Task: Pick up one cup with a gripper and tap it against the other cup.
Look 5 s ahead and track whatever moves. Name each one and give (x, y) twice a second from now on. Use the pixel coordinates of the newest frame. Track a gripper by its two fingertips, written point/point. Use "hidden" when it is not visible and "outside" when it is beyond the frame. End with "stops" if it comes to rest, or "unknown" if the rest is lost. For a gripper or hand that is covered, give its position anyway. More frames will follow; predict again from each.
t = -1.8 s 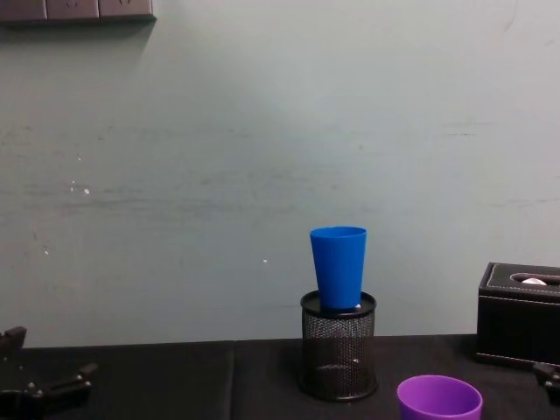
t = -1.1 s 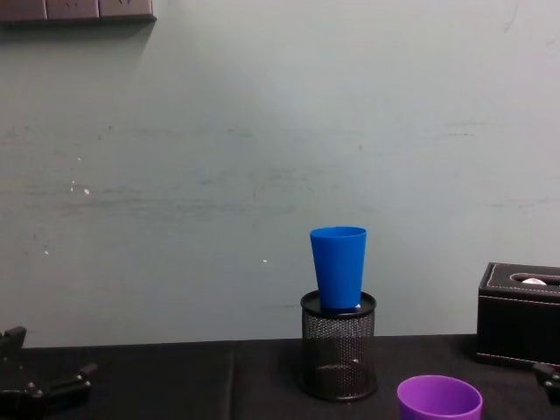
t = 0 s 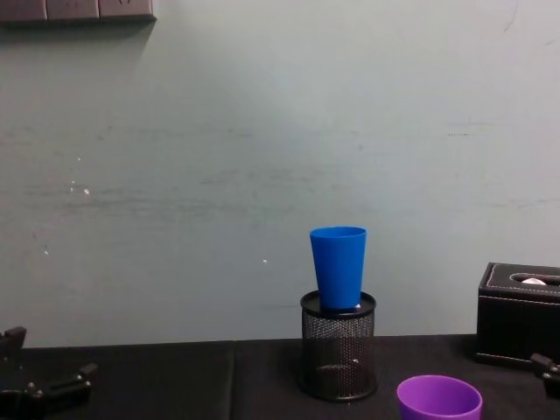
robot's right gripper: (537, 365)/outside (525, 366)/outside (524, 395)/outside outside/(545, 385) outside/(509, 401) outside/(488, 402) outside/(470, 389) outside/(461, 386) (395, 418)/(450, 384) (396, 418)/(447, 386) (401, 414)/(442, 388)

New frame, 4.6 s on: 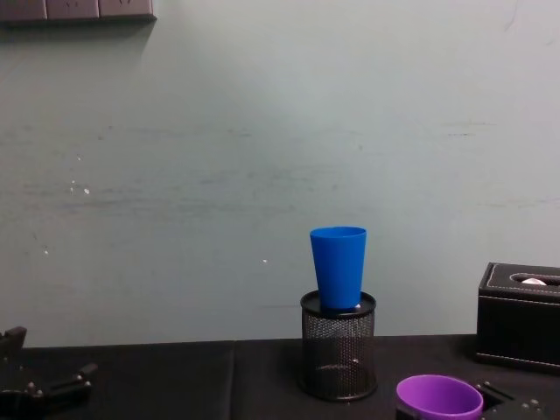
purple plastic cup: (437, 418) (438, 418) (438, 418) (438, 418) (440, 414) (437, 396) (450, 378) (458, 359) (446, 333) (426, 302) (411, 277)
robot's right gripper: (399, 416)/(444, 387) (401, 414)/(442, 388) (402, 414)/(442, 388) (402, 414)/(442, 388) (403, 409)/(444, 384) (399, 380)/(442, 357) (418, 359)/(463, 338) (422, 336)/(465, 316) (412, 311)/(453, 291) (393, 276)/(432, 259) (380, 252)/(418, 236)

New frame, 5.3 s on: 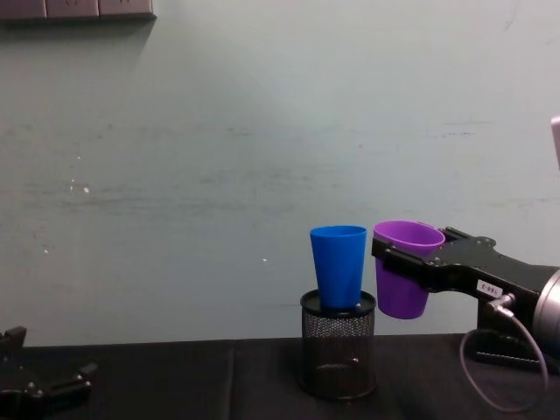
purple plastic cup: (405, 268) (390, 262) (383, 258) (377, 255) (375, 254) (375, 255) (375, 256) (384, 261) (390, 266) (393, 271) (397, 275)
robot's right gripper: (377, 246)/(414, 232) (362, 240)/(397, 226) (355, 236)/(389, 221) (351, 234)/(385, 218) (347, 235)/(381, 219) (345, 232)/(378, 216) (348, 236)/(381, 220) (358, 239)/(392, 223) (364, 245)/(399, 228) (369, 257)/(406, 239) (369, 255)/(405, 238)

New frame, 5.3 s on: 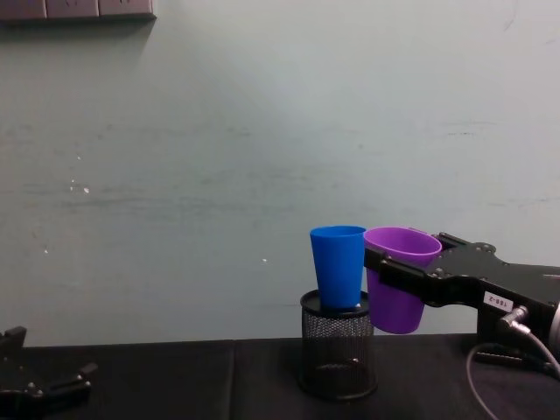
purple plastic cup: (399, 278) (399, 278) (399, 277) (405, 294) (414, 315) (422, 336) (423, 372) (429, 402) (430, 415) (429, 417) (424, 418)
robot's right gripper: (369, 255)/(405, 238) (368, 255)/(405, 237) (368, 255)/(405, 237) (368, 255)/(405, 237) (374, 277)/(412, 260) (387, 308)/(425, 290) (388, 353)/(426, 332) (393, 385)/(432, 364) (393, 404)/(432, 382) (392, 407)/(431, 385) (387, 411)/(439, 381)

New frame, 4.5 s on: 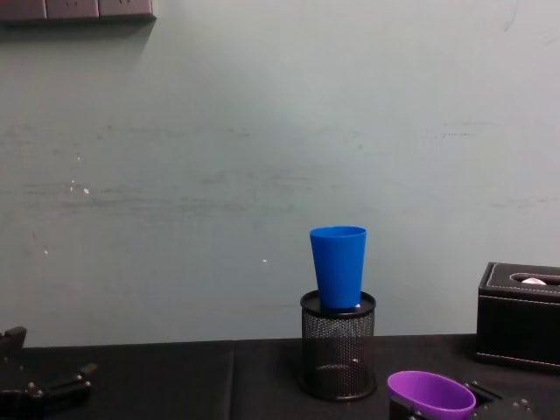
robot's right gripper: (392, 407)/(431, 385) (387, 411)/(439, 381) (386, 411)/(440, 381) (385, 410)/(439, 380) (382, 397)/(436, 365) (379, 374)/(434, 343) (376, 338)/(434, 311) (376, 338)/(434, 311) (392, 338)/(452, 312) (448, 333)/(512, 313) (480, 350)/(548, 333)

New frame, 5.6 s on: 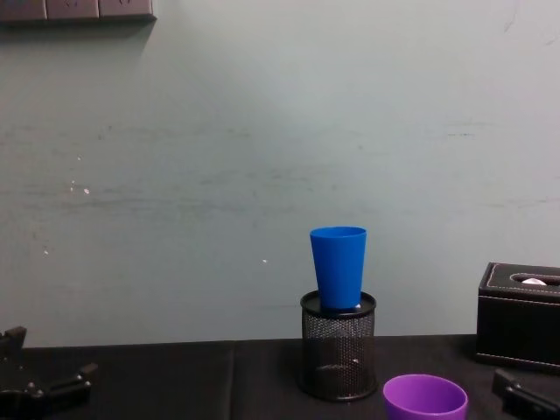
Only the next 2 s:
robot's right gripper: (495, 380)/outside (495, 401)/outside stops

